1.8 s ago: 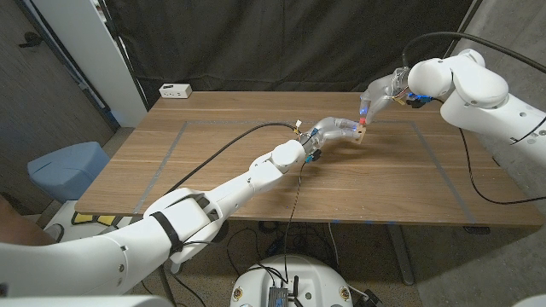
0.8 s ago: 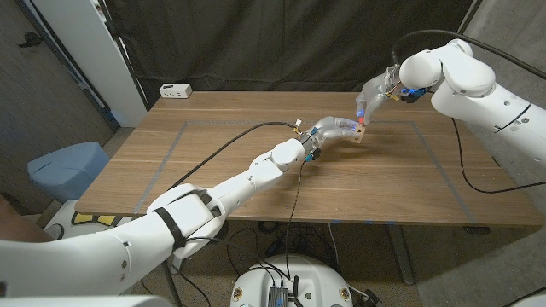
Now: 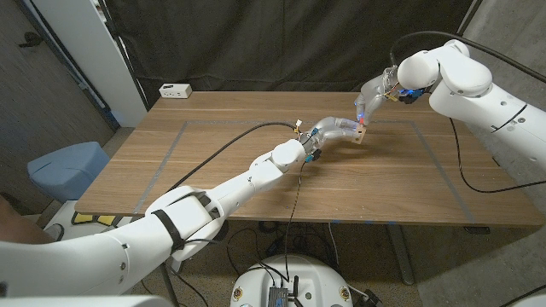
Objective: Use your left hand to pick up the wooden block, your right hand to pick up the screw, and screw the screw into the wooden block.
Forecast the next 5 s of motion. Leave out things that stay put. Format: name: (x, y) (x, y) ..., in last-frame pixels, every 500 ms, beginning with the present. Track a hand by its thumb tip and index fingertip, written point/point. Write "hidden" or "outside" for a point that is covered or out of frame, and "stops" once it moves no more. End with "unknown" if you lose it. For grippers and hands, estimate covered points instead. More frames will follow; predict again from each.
right robot hand: (366, 123)/(360, 118) (367, 123)/(361, 118) (367, 124)/(361, 119) (367, 124)/(362, 119) (367, 126)/(363, 120) (366, 126)/(364, 120) (364, 127)/(367, 120) (363, 127)/(369, 121) (362, 126)/(370, 122) stops

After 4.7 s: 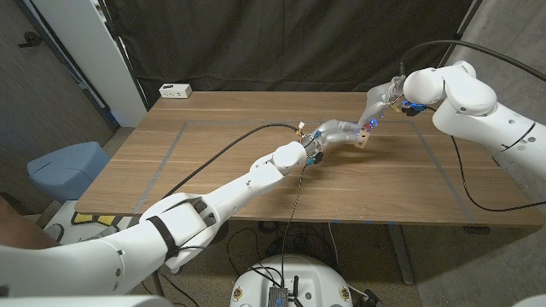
right robot hand: (361, 125)/(372, 125) (360, 124)/(373, 125) (359, 124)/(373, 123) (358, 124)/(372, 121) (358, 124)/(371, 120) (362, 125)/(370, 120) (366, 127)/(368, 119) (369, 126)/(367, 119) stops

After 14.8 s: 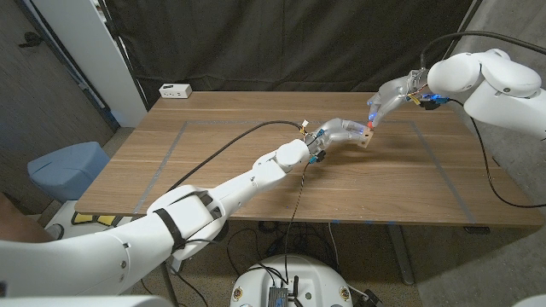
right robot hand: (374, 125)/(371, 118) (373, 126)/(371, 118) (372, 126)/(370, 118) (372, 126)/(370, 119) (373, 127)/(371, 120) (373, 127)/(371, 120) (371, 127)/(373, 121) (370, 127)/(374, 122) (368, 126)/(376, 123) stops

